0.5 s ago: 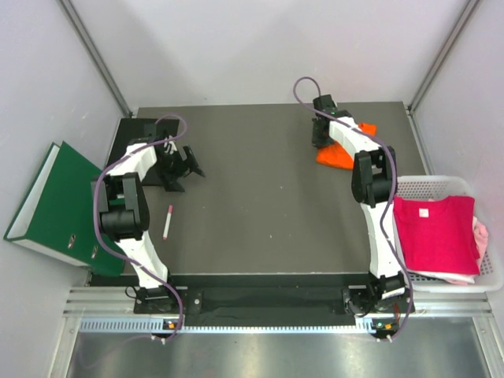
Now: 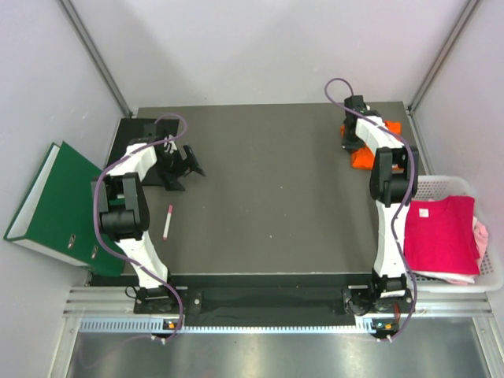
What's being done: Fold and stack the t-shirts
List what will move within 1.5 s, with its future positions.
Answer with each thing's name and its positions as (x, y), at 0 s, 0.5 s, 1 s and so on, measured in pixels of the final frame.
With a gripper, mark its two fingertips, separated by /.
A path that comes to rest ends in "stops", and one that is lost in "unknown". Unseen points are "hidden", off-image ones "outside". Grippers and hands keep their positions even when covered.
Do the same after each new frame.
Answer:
folded orange t-shirt: (374, 145) (388, 143) (394, 143) (394, 143)
robot's right gripper: (352, 152)/(352, 152) (369, 152)/(369, 152) (372, 147)/(372, 147) (351, 142)/(376, 147)

